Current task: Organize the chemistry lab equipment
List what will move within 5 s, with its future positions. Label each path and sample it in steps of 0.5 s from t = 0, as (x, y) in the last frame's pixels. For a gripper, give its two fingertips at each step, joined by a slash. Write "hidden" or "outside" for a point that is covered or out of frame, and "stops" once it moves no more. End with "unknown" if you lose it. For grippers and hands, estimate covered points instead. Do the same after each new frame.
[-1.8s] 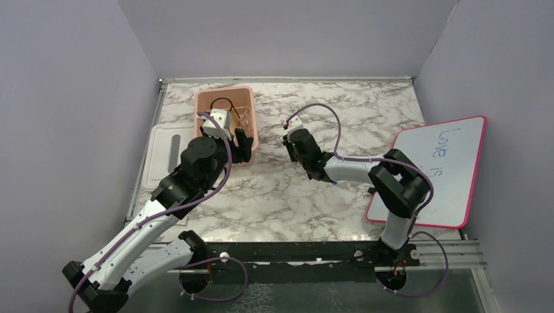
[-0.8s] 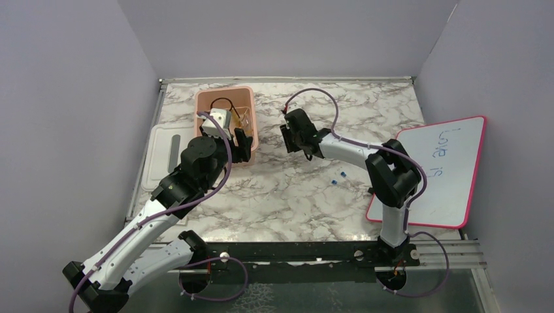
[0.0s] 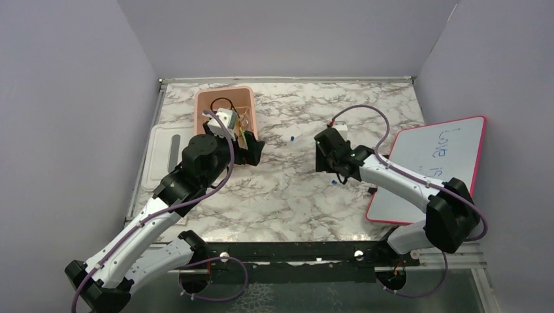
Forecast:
blue-capped test tube: (341, 187) hidden hidden (341, 188) (341, 187) hidden hidden hidden hidden (313, 150) (307, 146)
robot's left gripper: (237, 134)/(264, 141) (260, 139)/(281, 152) (262, 141)/(283, 154) (264, 142)/(283, 154) (264, 142)/(284, 154) (264, 143)/(284, 154) (264, 143)/(284, 154) (264, 143)/(284, 154) (269, 145)/(288, 156) (299, 157)/(309, 162) (309, 160)/(310, 160)
robot's right gripper: (320, 164)/(337, 164) (335, 179)/(349, 179) (330, 183)/(345, 182) (332, 184)/(336, 184) (326, 182)/(344, 183) (328, 186)/(350, 187) (334, 192)/(346, 195) (337, 194)/(339, 194) (324, 164)/(326, 164) (310, 150)/(311, 150) (305, 149)/(307, 149)

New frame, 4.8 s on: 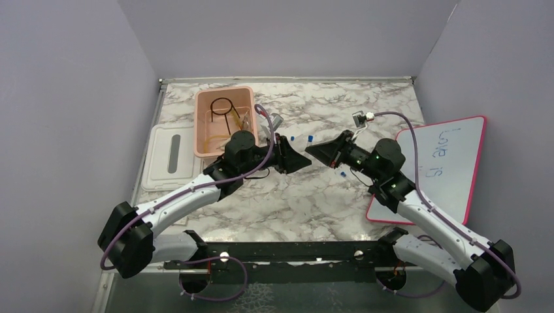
robot's left gripper: (307, 158)/(311, 160) (307, 156)/(309, 157) (300, 159)/(301, 161) (293, 156)/(298, 163) (258, 137)/(274, 147) (252, 139)/(268, 147) stops
robot's right gripper: (306, 148)/(307, 148) (305, 143)/(309, 142) (301, 141)/(306, 139) (300, 146)/(302, 145) (312, 144)/(314, 143) (299, 147)/(302, 146) (293, 138)/(296, 137) (292, 138)/(295, 137) (293, 138)/(295, 136) (292, 140)/(295, 139) (289, 143)/(296, 140)

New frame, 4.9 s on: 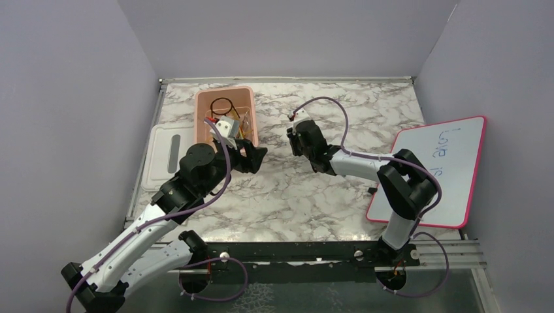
blue-capped test tube: hidden hidden hidden hidden hidden (340, 169) (327, 151) (321, 151) (316, 149) (314, 150) (313, 154)
robot's left gripper: (248, 141)/(266, 148) (248, 141)/(266, 148) (252, 143)/(270, 151) (255, 145)/(272, 153) (256, 146)/(274, 154) (269, 156)/(286, 165) (302, 160)/(314, 164) (322, 162)/(325, 163) (316, 161)/(318, 163) (311, 164)/(312, 167) (309, 166)/(310, 168)
robot's right gripper: (290, 142)/(295, 140) (290, 139)/(299, 136) (324, 158)/(339, 158) (342, 175)/(358, 178) (343, 175)/(345, 176) (341, 161)/(343, 161) (328, 143)/(330, 143) (319, 148)/(320, 148) (315, 143)/(320, 143) (314, 151)/(316, 151) (312, 155)/(314, 154)

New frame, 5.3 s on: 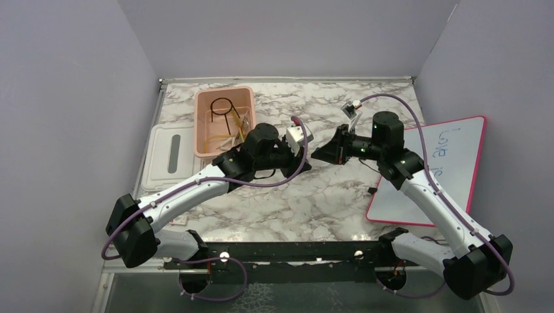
blue-capped test tube: (313, 156) (314, 152) hidden hidden hidden hidden hidden (296, 147) stops
pink plastic bin: (226, 126) (226, 126) (226, 126) (226, 126) (226, 126) (226, 126) (226, 126) (226, 126) (227, 126) (233, 127) (237, 127)
robot's left gripper: (310, 164)/(311, 166) (284, 144)/(300, 158) (256, 136)/(277, 147) (245, 132)/(268, 141) (246, 132)/(269, 141) (246, 132)/(269, 141) (246, 132)/(269, 141) (236, 121)/(258, 124) (178, 138)/(193, 130) (194, 152)/(203, 146) (198, 150)/(208, 144)
robot's right gripper: (312, 155)/(313, 154) (317, 144)/(319, 144) (302, 151)/(305, 151) (297, 143)/(299, 143) (296, 146)/(298, 145) (294, 148)/(296, 147) (289, 147)/(301, 142) (298, 144)/(309, 143) (295, 159)/(304, 158) (299, 161)/(308, 160) (299, 161)/(308, 160)

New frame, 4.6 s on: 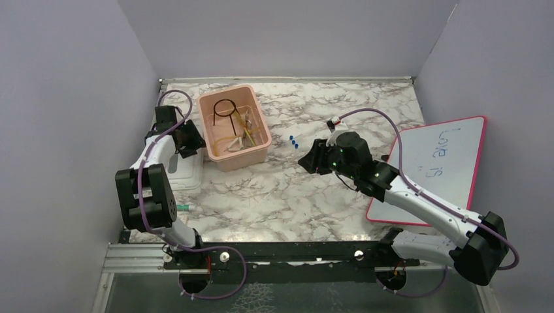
white bin lid: (174, 156) (174, 156) (175, 157) (177, 157) (176, 146) (175, 143) (180, 159) (182, 166) (182, 166) (179, 164) (174, 161)
robot's left gripper: (198, 151)/(207, 145) (196, 151)/(206, 146) (198, 156)/(204, 154) (203, 155)/(206, 155) (194, 141)/(197, 140) (187, 124)/(189, 124) (191, 135)/(197, 132) (200, 154)/(207, 151) (204, 154)/(207, 152) (201, 149)/(203, 148) (195, 143)/(197, 142)
robot's right gripper: (299, 161)/(308, 160) (299, 161)/(308, 160) (298, 162)/(307, 161) (297, 163)/(305, 161) (292, 158)/(300, 157) (292, 158)/(300, 157) (292, 158)/(299, 158) (292, 158)/(300, 157) (293, 158)/(301, 157) (289, 159)/(297, 159) (255, 173)/(265, 170)

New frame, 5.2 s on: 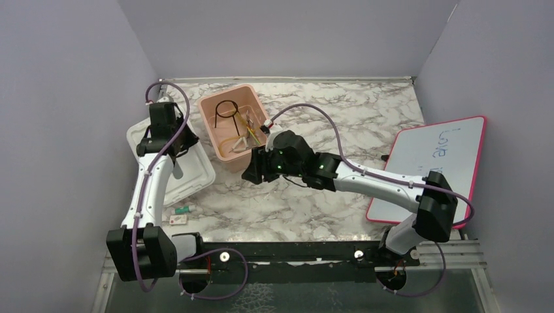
white bin lid: (171, 160) (189, 140) (212, 121) (221, 119) (225, 122) (227, 122) (232, 119) (236, 120) (238, 120) stops
robot's left gripper: (193, 138)/(195, 137) (206, 123)/(208, 122) (229, 106)/(231, 105) (241, 102)/(243, 101) (248, 106)/(250, 105) (237, 103)/(249, 98) (202, 116)/(218, 109) (201, 141)/(217, 134) (200, 140)/(213, 134) (208, 135)/(213, 133) (211, 130)/(214, 128)
robot's right gripper: (243, 174)/(254, 170) (231, 157)/(243, 152) (234, 137)/(248, 132) (248, 130)/(258, 129) (253, 132)/(259, 132) (256, 132)/(261, 132) (262, 129)/(267, 128) (268, 126)/(275, 125) (271, 126)/(280, 124) (269, 128)/(275, 127) (269, 129)/(274, 128)

